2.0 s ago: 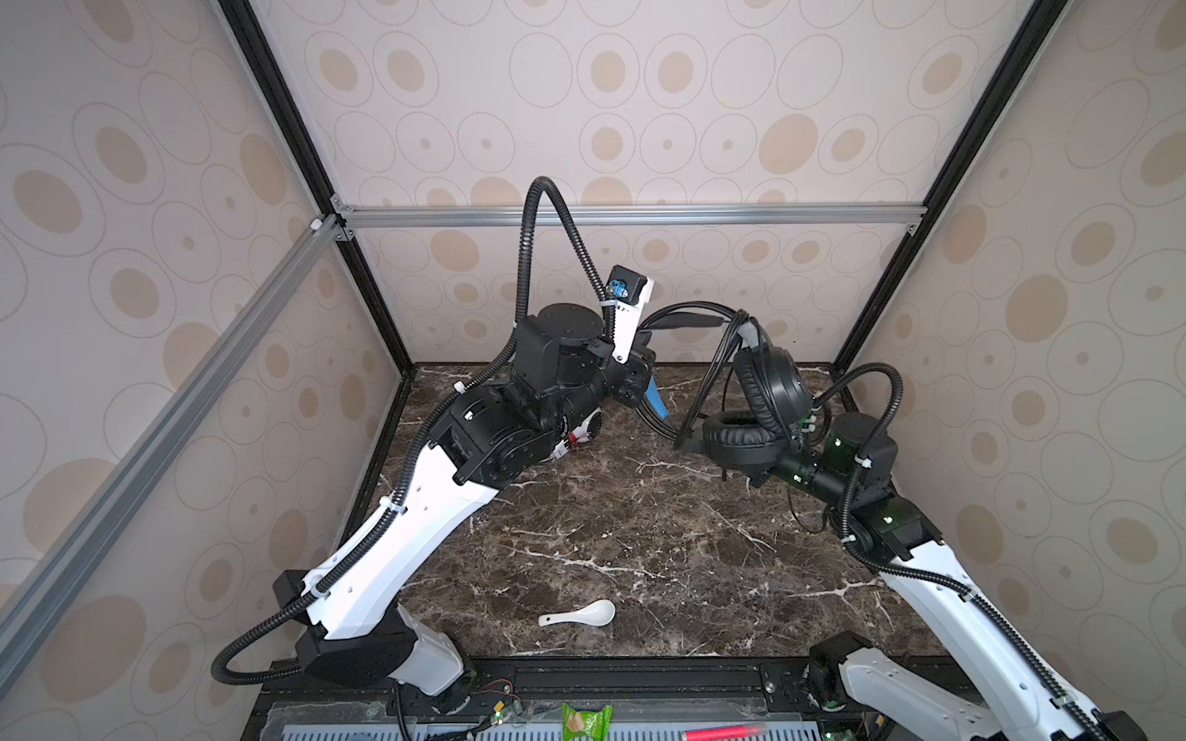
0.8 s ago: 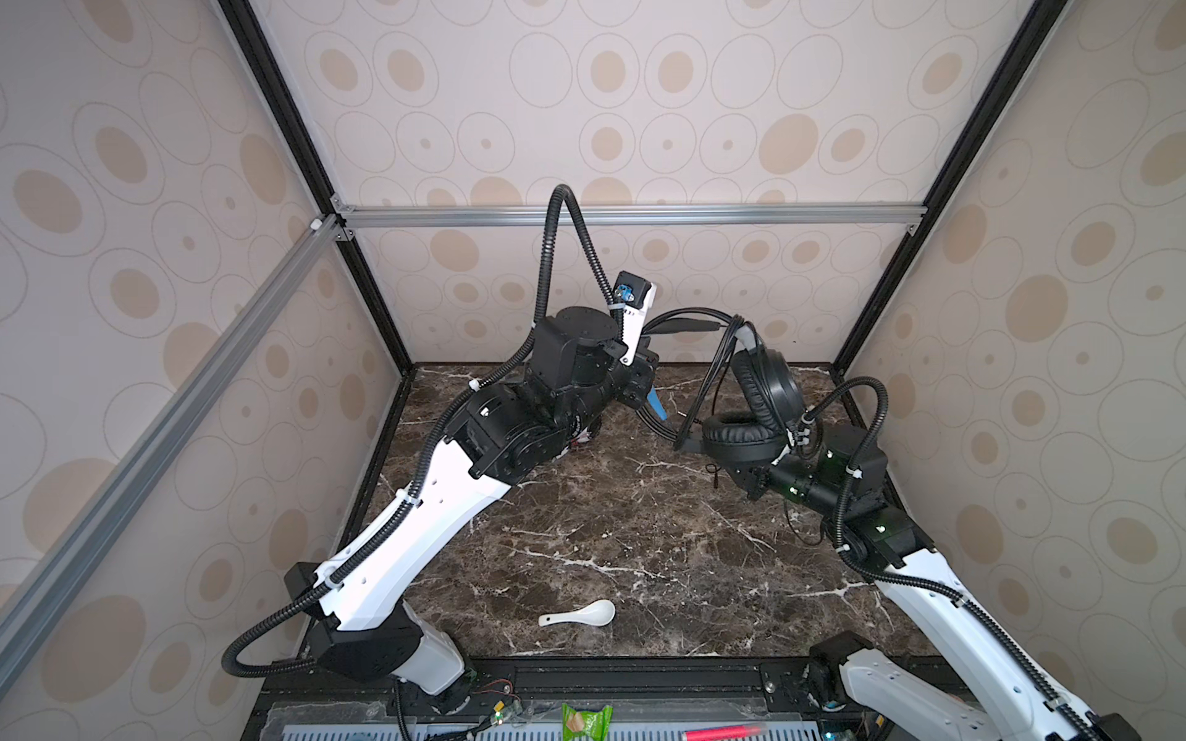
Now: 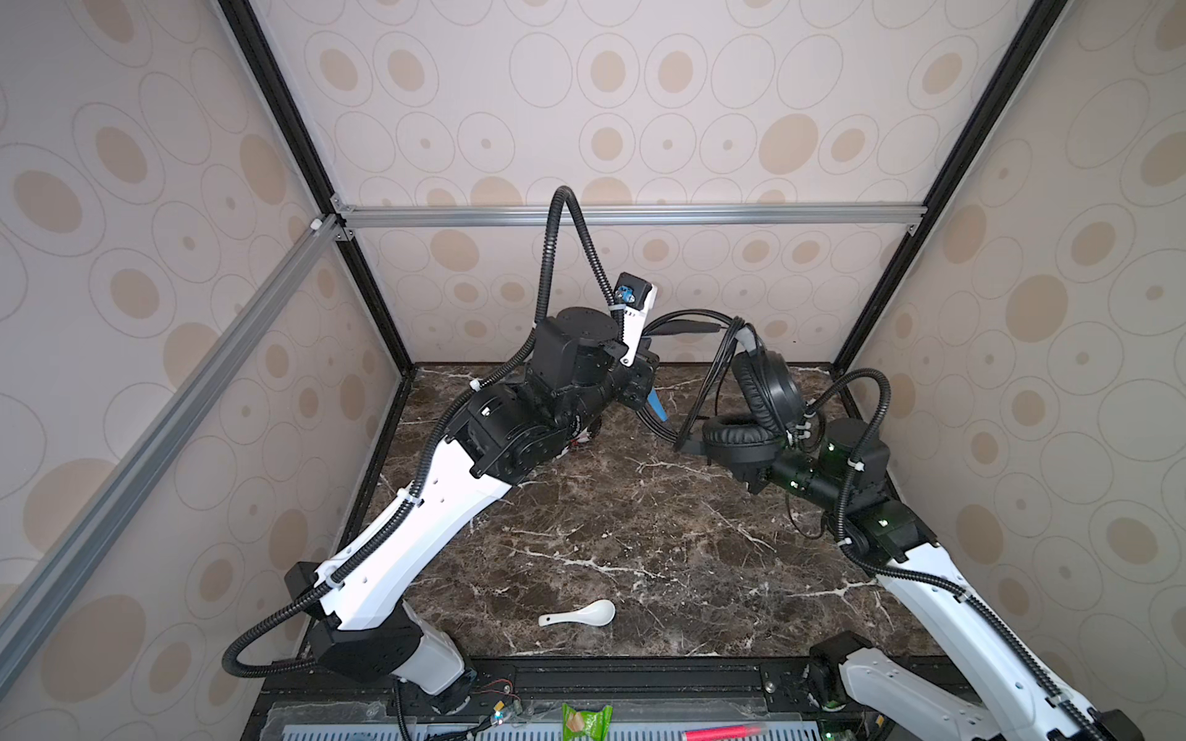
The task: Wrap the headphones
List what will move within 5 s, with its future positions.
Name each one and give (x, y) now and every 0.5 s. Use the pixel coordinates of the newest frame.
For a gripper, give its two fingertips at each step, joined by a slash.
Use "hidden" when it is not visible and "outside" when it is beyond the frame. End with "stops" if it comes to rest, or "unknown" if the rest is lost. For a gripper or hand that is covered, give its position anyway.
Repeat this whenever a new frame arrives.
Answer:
black and blue headphones: (734, 395) (735, 396) (732, 395) (725, 393) (706, 402) (704, 402) (702, 404) (695, 409) (688, 393) (684, 372) (698, 375)
left gripper: (660, 367)/(652, 380) (661, 368)/(653, 381) (659, 368)/(652, 381) (652, 365)/(645, 378) (641, 378)/(634, 391) (637, 380)/(630, 393) (636, 380)/(628, 393) (630, 385)/(622, 398) (620, 375)/(614, 388) (612, 360)/(607, 372) (623, 358)/(618, 371)
right gripper: (719, 454)/(715, 461) (737, 447)/(733, 455) (742, 444)/(738, 451) (728, 461)/(725, 469) (738, 471)/(734, 478) (736, 471)/(732, 478) (734, 471)/(730, 478) (733, 469)/(728, 477) (735, 465)/(729, 475) (737, 465)/(726, 476) (732, 461)/(719, 472)

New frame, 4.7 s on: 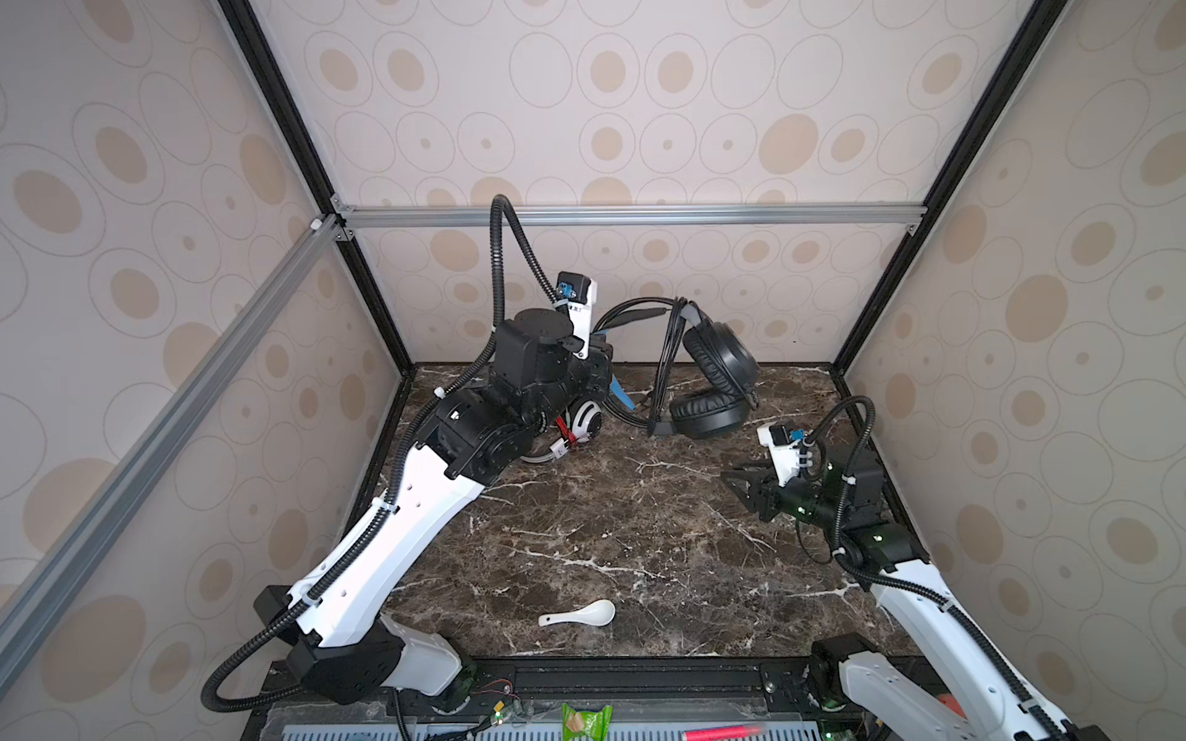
black and blue headphones: (686, 371) (709, 378) (720, 377) (721, 375) (719, 373) (716, 371) (718, 362) (722, 357) (724, 354) (715, 338) (696, 311)
left gripper: (613, 358)/(608, 371) (632, 358)/(626, 372) (641, 354)/(635, 368) (642, 351)/(636, 366) (640, 350)/(634, 365) (638, 349)/(633, 364) (636, 340)/(631, 355) (637, 333)/(631, 348) (637, 331)/(632, 345) (630, 325)/(626, 340) (615, 326)/(613, 341)
right gripper: (736, 467)/(721, 478) (728, 456)/(718, 467) (742, 429)/(733, 440) (740, 427)/(730, 438) (728, 440)/(717, 451) (716, 453)/(703, 464) (724, 454)/(708, 468) (735, 434)/(717, 448) (734, 420)/(717, 433) (726, 410)/(707, 421) (713, 396)/(685, 412)

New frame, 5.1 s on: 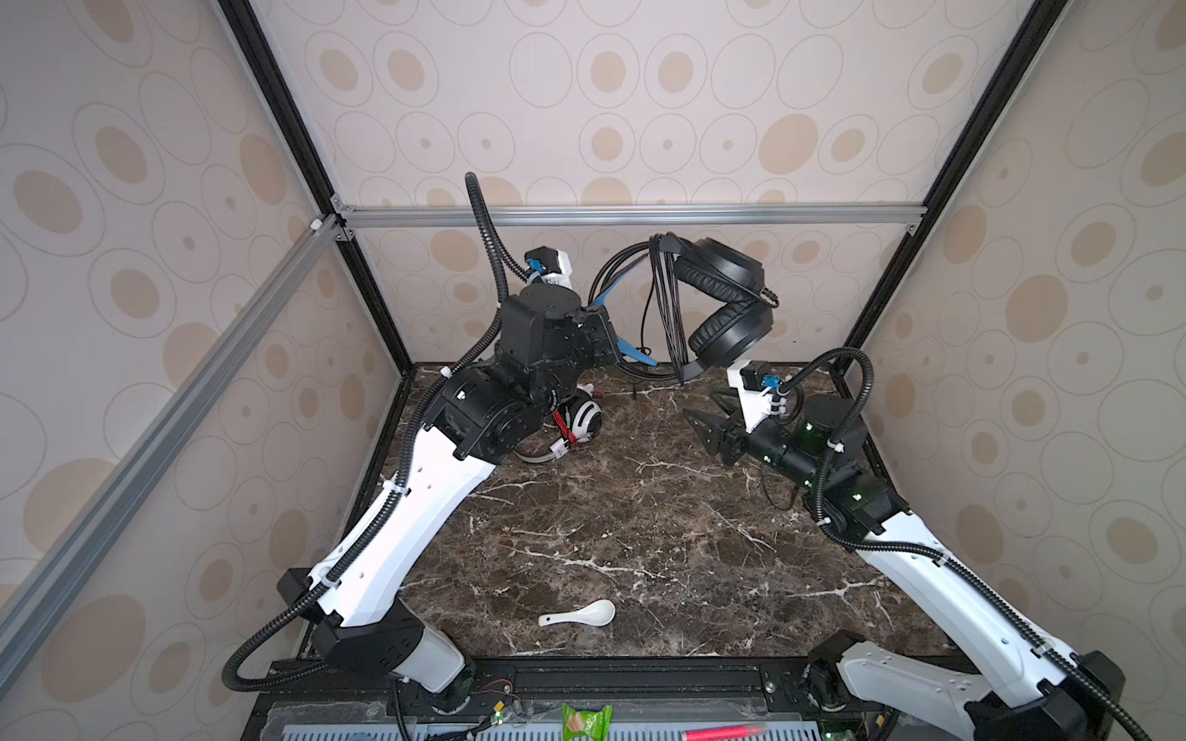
black and blue headphones: (693, 308) (695, 308) (699, 306) (699, 304) (700, 309) (700, 312) (702, 315) (706, 317) (708, 296) stops
left gripper: (613, 326)/(612, 341) (615, 326)/(613, 341) (617, 326)/(615, 341) (617, 324)/(615, 339) (621, 330)/(619, 345) (622, 332)/(620, 347) (623, 333)/(621, 348) (626, 335)/(625, 350) (625, 317)/(623, 332) (627, 310)/(625, 325) (630, 309)/(627, 323)
right gripper: (712, 395)/(682, 411) (688, 387)/(660, 402) (671, 383)/(643, 398) (660, 374)/(636, 385) (654, 367)/(632, 378) (650, 367)/(631, 378) (647, 367)/(630, 378) (649, 369)/(637, 380) (663, 408)/(654, 417) (667, 433)/(653, 441) (689, 442)/(669, 455)

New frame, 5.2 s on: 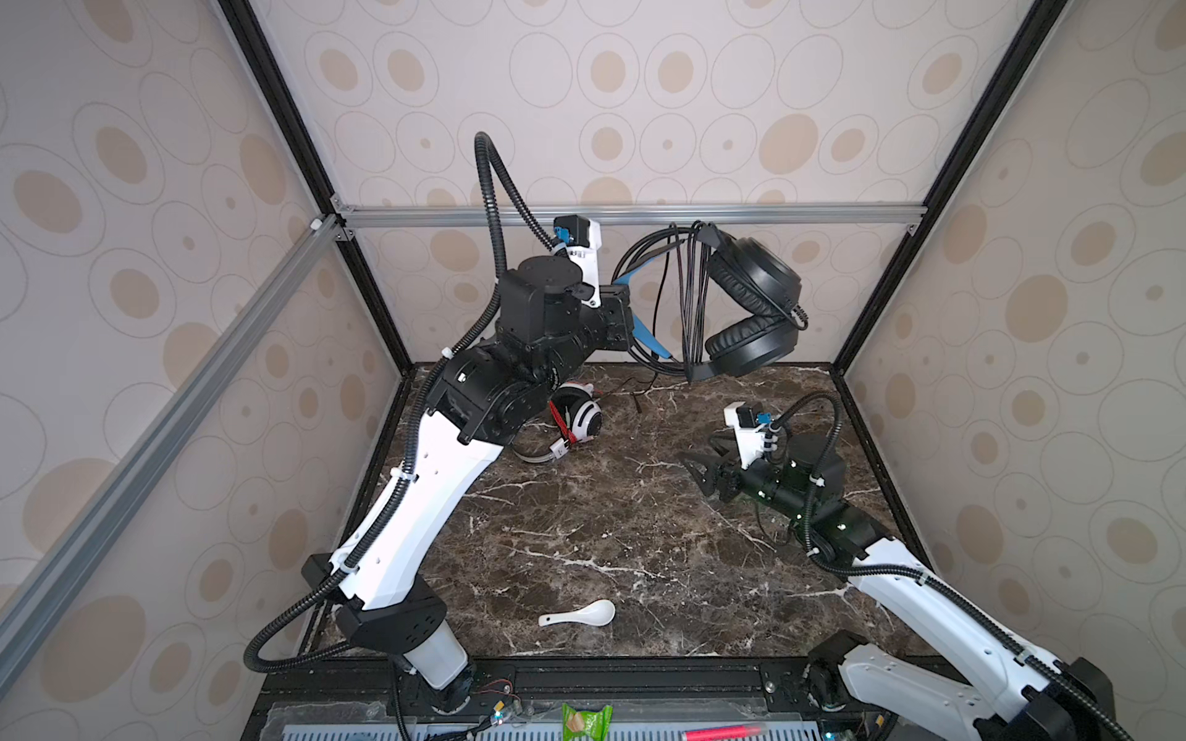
black and blue headphones: (719, 302) (731, 318) (740, 325) (743, 326) (745, 326) (745, 326) (745, 326) (746, 326) (745, 324) (741, 320) (678, 303)
left gripper: (632, 309)/(628, 324) (643, 312)/(638, 327) (652, 313)/(646, 328) (656, 313)/(650, 328) (658, 313)/(653, 328) (660, 313)/(654, 328) (660, 313)/(654, 328) (660, 313)/(655, 328) (660, 312)/(654, 327) (656, 309)/(650, 324) (609, 300)/(605, 313)
right gripper: (702, 441)/(680, 458) (689, 398)/(667, 413) (673, 388)/(656, 398) (669, 394)/(655, 404) (668, 402)/(655, 412) (663, 408)/(650, 419) (662, 414)/(651, 423) (662, 412)/(653, 420) (667, 413)/(658, 420) (676, 417)/(669, 424) (683, 468)/(676, 475)

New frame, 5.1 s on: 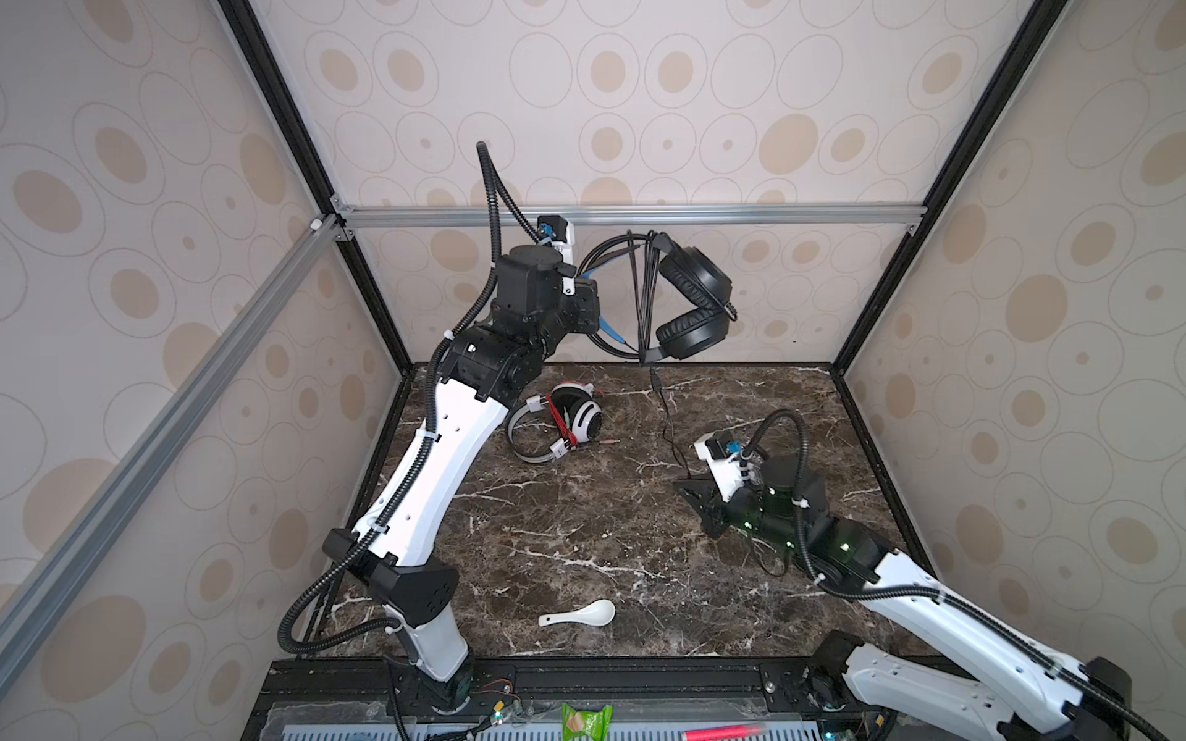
black and blue headphones: (663, 300) (654, 328) (658, 318) (660, 313) (653, 334) (655, 380) (656, 428) (658, 452) (661, 467) (665, 478) (665, 478)
left gripper: (599, 298)/(595, 311) (600, 328)/(597, 339) (599, 320)/(597, 332) (599, 318)/(597, 330) (600, 340)/(597, 352) (610, 379)/(606, 390) (605, 415)/(599, 426) (604, 432)/(597, 443) (606, 443)/(599, 454) stops
right gripper: (684, 480)/(676, 487) (686, 502)/(680, 509) (675, 504)/(670, 510) (664, 504)/(658, 510) (646, 496)/(641, 501) (647, 453)/(641, 460) (660, 406)/(656, 414) (674, 392)/(670, 400) (682, 407)/(679, 414) (693, 413)/(689, 421) (691, 419)/(688, 426)

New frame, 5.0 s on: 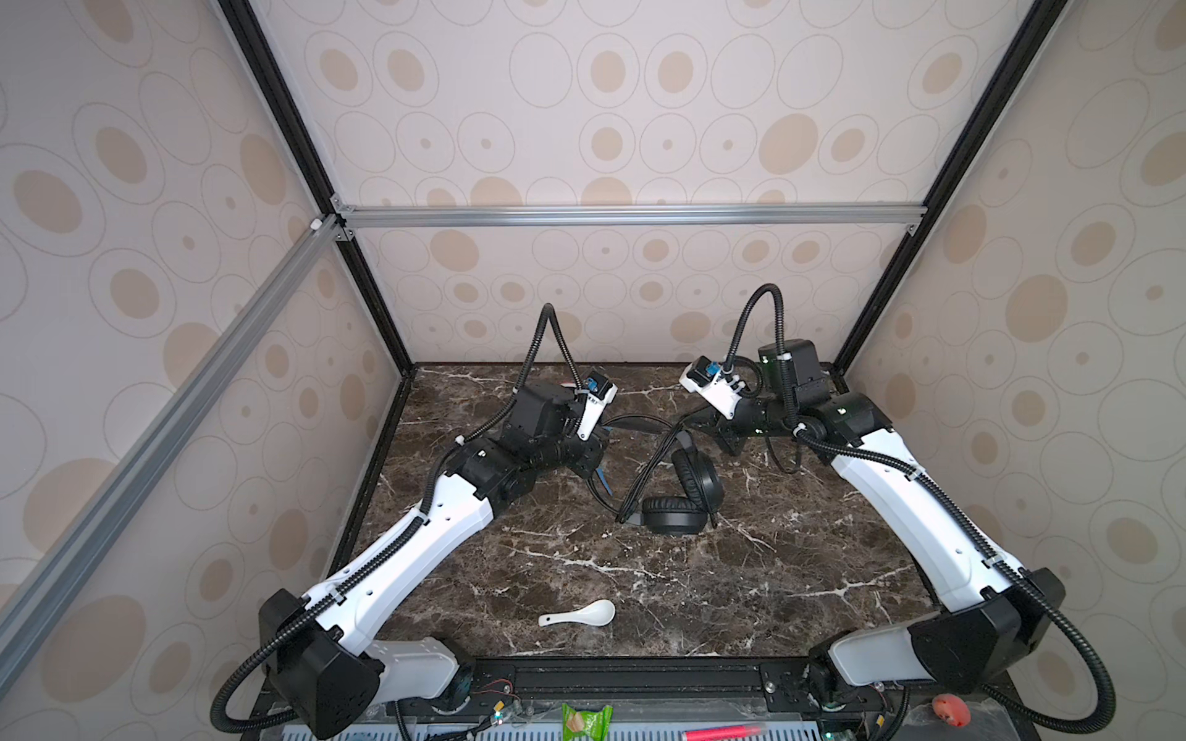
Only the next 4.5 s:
black and blue headphones: (665, 478) (650, 473) (646, 472) (655, 474) (660, 477) (661, 479) (659, 477) (672, 476) (694, 469) (710, 461)
left gripper: (606, 450)/(599, 461) (602, 450)/(594, 460) (602, 450)/(593, 460) (605, 450)/(596, 461) (607, 450)/(600, 461) (607, 446)/(601, 458) (607, 443)/(602, 454) (620, 447)/(617, 458) (644, 448)/(641, 459) (665, 446)/(660, 458)
right gripper: (691, 419)/(688, 426) (685, 422)/(683, 430) (685, 426)/(683, 433) (689, 424)/(688, 432) (689, 421)/(688, 428) (695, 426)/(696, 436) (713, 415)/(717, 430) (735, 394)/(738, 408) (746, 395)/(750, 408) (747, 408)/(752, 421)

